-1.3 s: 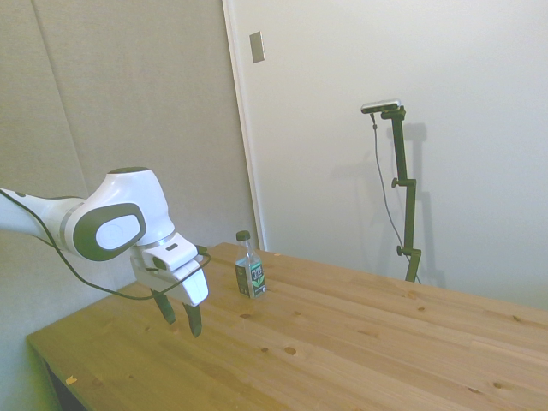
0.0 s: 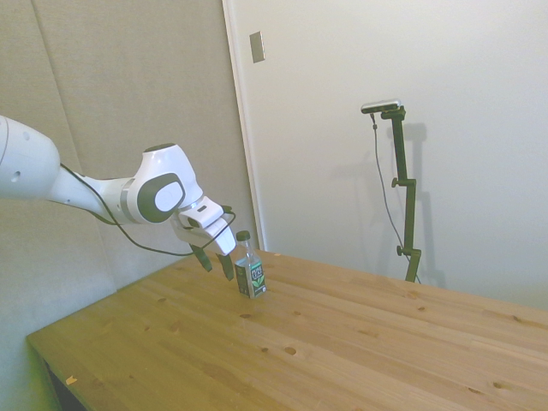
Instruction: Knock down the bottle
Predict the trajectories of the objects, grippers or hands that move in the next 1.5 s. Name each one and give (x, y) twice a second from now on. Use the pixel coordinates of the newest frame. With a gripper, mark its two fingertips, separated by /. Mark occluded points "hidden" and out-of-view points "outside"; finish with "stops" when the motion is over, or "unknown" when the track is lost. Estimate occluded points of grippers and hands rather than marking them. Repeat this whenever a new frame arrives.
robot gripper: (209, 271)/(230, 280) (222, 264)/(236, 269) (233, 262)/(239, 264) (240, 251)/(244, 252)

